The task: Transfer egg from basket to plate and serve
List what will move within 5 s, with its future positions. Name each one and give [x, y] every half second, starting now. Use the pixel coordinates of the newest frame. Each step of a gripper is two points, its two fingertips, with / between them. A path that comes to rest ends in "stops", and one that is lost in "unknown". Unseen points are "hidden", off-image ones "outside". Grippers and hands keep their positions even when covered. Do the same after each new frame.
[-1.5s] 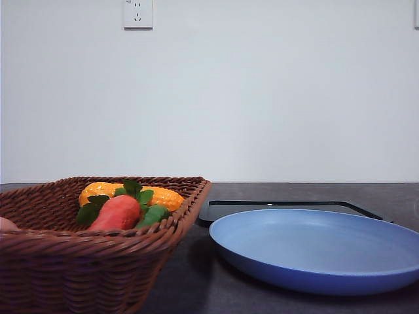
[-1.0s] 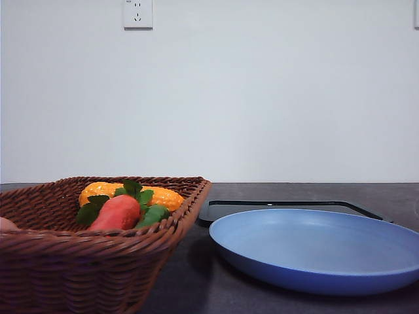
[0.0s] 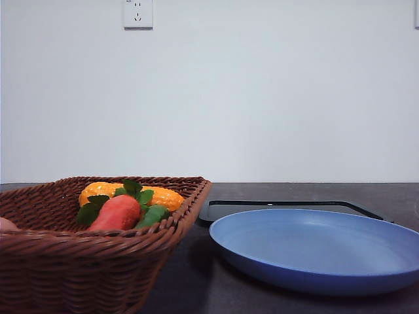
brown egg: [3, 233] [3, 233] [3, 233] [3, 233] [3, 233] [3, 233] hidden hidden [92, 109] [176, 72] [232, 83]
blue plate: [320, 251] [320, 251] [320, 251] [320, 251] [322, 236] [330, 174] [332, 144] [335, 125] [342, 140] [331, 146] [321, 151]
robot's left gripper: outside [26, 110]/[26, 110] [33, 128]/[56, 112] [34, 128]/[56, 112] [17, 141]/[49, 119] outside/[6, 163] outside/[17, 219] outside/[5, 262] [48, 188]/[61, 186] [186, 77]/[198, 69] [257, 115]/[272, 107]
robot's right gripper: outside outside [409, 195]/outside [386, 236]/[394, 241] [388, 233]/[388, 233] [402, 154]/[402, 154] [405, 113]/[405, 113] [406, 113]/[406, 113] [411, 120]/[411, 120] [410, 138]/[410, 138] [391, 137]/[391, 137]

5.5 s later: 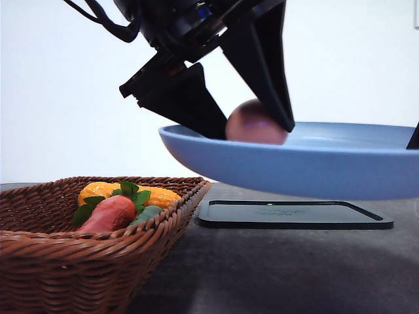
brown egg: [257, 126] [301, 173] [331, 171] [302, 194] [258, 197] stops
blue plate: [318, 160] [313, 201] [307, 183] [295, 198] [290, 201] stops
robot's left gripper: [247, 150]/[292, 132] [266, 77]/[312, 47] outside outside outside outside [40, 1]/[40, 1] [21, 4]/[21, 4] outside outside outside
robot's right gripper: [400, 146]/[400, 146] [398, 184]/[398, 184] [369, 187]/[369, 187] [347, 193]/[347, 193] [330, 196]/[341, 203] [349, 170]/[358, 175] [358, 69]/[358, 69] outside outside outside outside

